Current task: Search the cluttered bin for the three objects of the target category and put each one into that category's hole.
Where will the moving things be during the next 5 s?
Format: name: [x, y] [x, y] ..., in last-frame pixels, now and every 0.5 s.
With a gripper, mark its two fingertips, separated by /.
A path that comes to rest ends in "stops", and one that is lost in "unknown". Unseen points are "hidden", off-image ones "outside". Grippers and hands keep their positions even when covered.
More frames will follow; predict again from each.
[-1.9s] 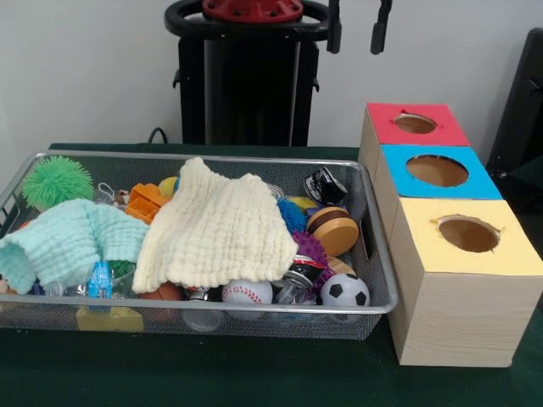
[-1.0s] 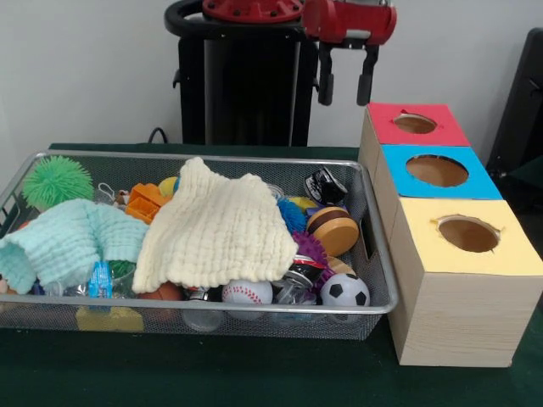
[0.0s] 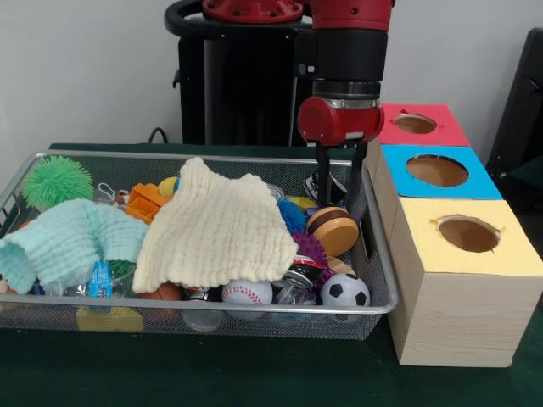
gripper: [347, 197]/[327, 201] [347, 205]/[327, 210] [348, 205]/[328, 210] [349, 203]/[330, 207] [358, 196]/[339, 199] [359, 183]/[343, 184] [347, 176]/[331, 172] [301, 211]/[279, 205] [272, 244]/[247, 240] [254, 246]/[229, 243] [234, 232]/[210, 233]

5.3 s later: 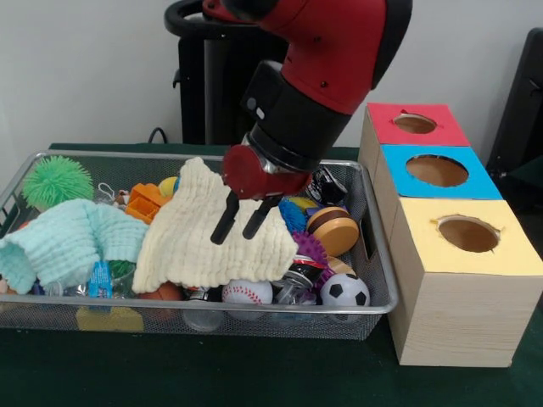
gripper: [245, 243]/[224, 251] [247, 248]/[228, 260] [236, 237]/[216, 250] [234, 242]/[214, 255] [222, 243]/[203, 255] [228, 239]/[211, 250] [219, 239]/[200, 248] [185, 245]/[164, 258] [127, 255]/[106, 276] [106, 277]/[83, 301] [117, 286]/[95, 312]

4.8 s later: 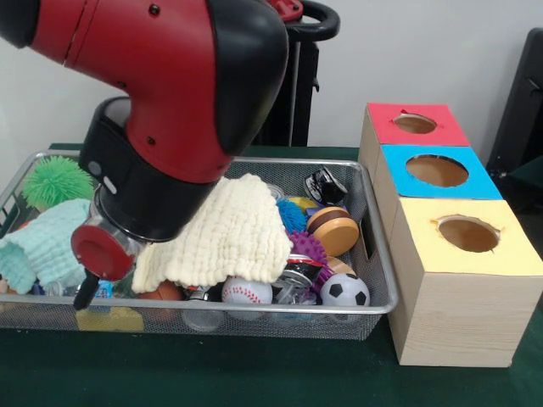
gripper: [106, 282]/[83, 307] [121, 288]/[99, 313] [114, 280]/[90, 305] [95, 261]/[66, 286] [65, 218]/[38, 244] [77, 196]/[57, 223] [127, 210]/[111, 238] [125, 233]/[114, 262] [122, 261]/[121, 291] [122, 296]/[124, 327] [124, 304]/[128, 336]

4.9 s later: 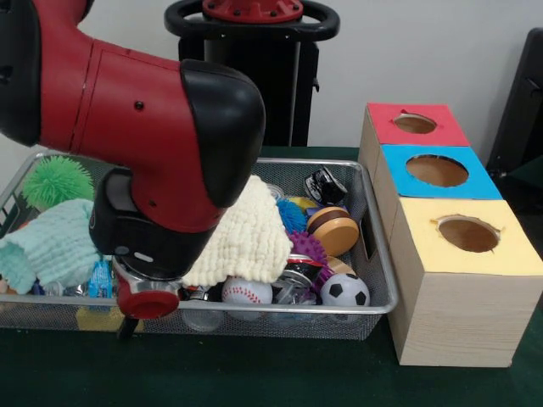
gripper: [124, 304]/[128, 336] [115, 296]/[117, 329] [80, 264]/[77, 296] [64, 237]/[60, 268] [48, 190]/[43, 218] [30, 182]/[23, 207] [77, 184]/[71, 208] [117, 181]/[112, 204] [134, 198]/[130, 219] [118, 217]/[115, 237] [94, 228]/[93, 247]

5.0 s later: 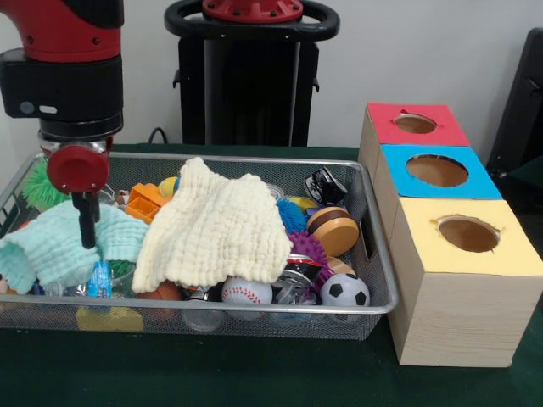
clear plastic water bottle with blue label: [92, 282] [92, 282] [92, 282] [92, 282] [92, 282] [91, 282] [90, 282] [88, 282] [88, 282] [87, 282] [81, 281]
gripper: [99, 225]/[98, 244] [99, 238]/[100, 258] [116, 247]/[118, 267] [129, 250]/[133, 270] [134, 252]/[138, 272] [122, 265]/[128, 286] [115, 282]/[121, 303] [113, 284]/[118, 307] [111, 284]/[116, 308] [109, 287]/[113, 302] [105, 290]/[105, 290]

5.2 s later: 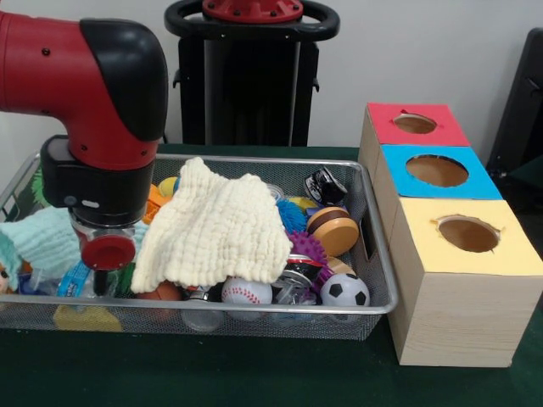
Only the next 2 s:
clear plastic water bottle with blue label: [78, 281] [67, 265] [59, 227] [117, 190] [185, 181]
gripper: [104, 290]/[104, 290] [101, 282]/[101, 282] [71, 240]/[71, 240] [104, 190]/[104, 190] [191, 179]/[191, 179]

